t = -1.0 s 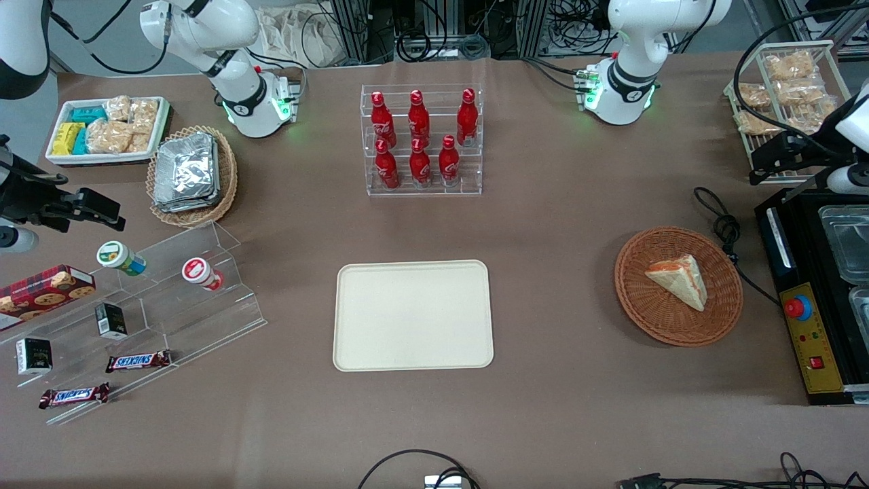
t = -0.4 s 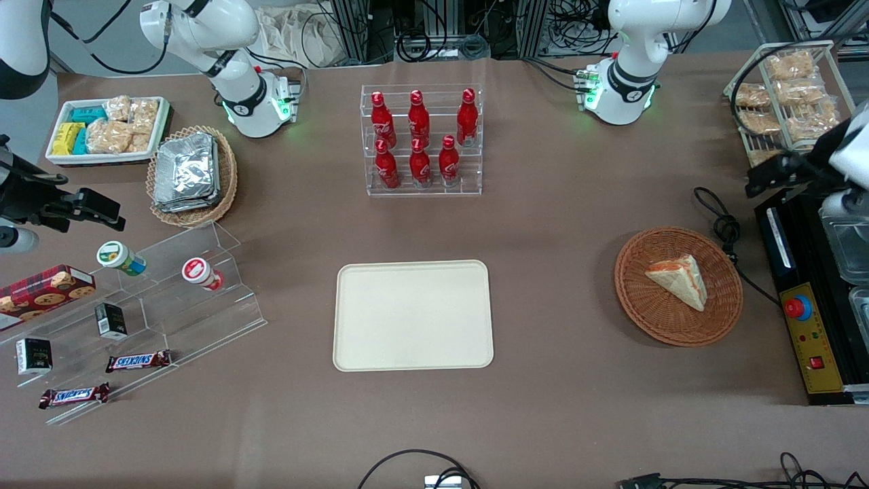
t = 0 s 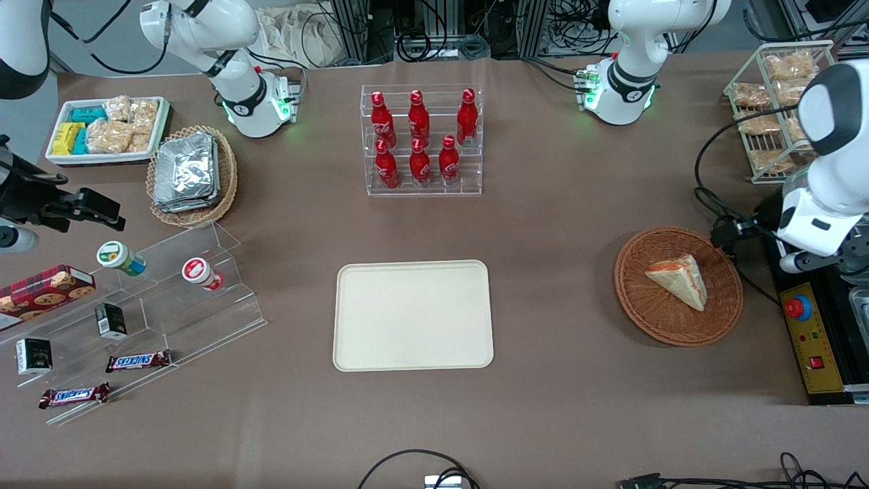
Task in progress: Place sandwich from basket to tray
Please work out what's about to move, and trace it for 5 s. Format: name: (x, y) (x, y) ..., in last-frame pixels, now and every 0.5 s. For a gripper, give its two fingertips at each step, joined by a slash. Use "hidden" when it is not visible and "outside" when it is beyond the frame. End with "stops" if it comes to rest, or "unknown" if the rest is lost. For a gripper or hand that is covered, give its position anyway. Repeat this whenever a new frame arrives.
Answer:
triangular sandwich: (680, 280) (680, 280) (680, 280) (680, 280) (680, 280) (681, 278) (683, 275) (663, 272) (622, 275) (579, 280) (525, 295)
gripper: (716, 242)/(760, 229) (695, 261)/(727, 240) (682, 269)/(706, 243) (674, 278)/(694, 252) (671, 283)/(688, 259) (674, 278)/(681, 269) (679, 266)/(686, 259) (658, 256)/(670, 252) (619, 254)/(632, 254) (580, 253)/(593, 254) (518, 267)/(531, 267)

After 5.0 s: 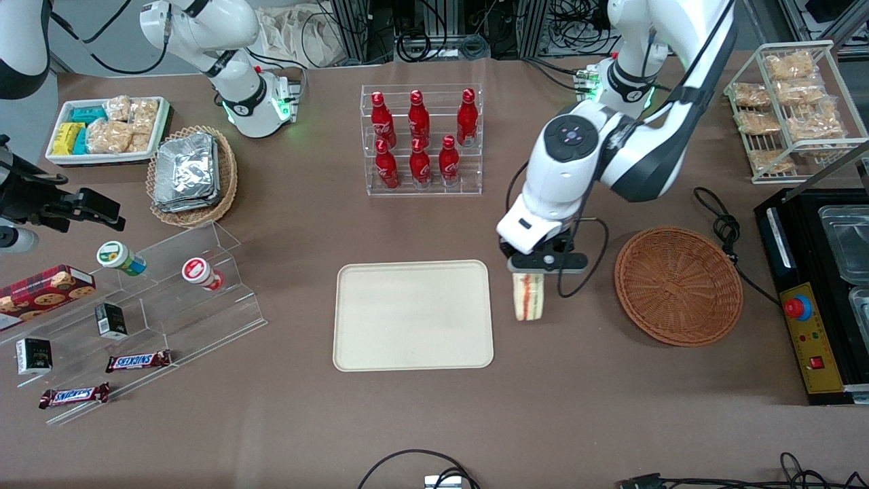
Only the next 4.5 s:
triangular sandwich: (528, 293) (487, 311) (474, 314) (462, 311) (462, 311) (462, 310) (462, 307) stops
gripper: (522, 266)/(535, 266) (482, 281)/(495, 282) (469, 285)/(481, 286) (458, 286)/(470, 287) (458, 287)/(472, 288) (451, 286)/(480, 288) (453, 292)/(491, 290) (528, 301)/(571, 288) (635, 298)/(683, 278) (706, 270)/(761, 255)

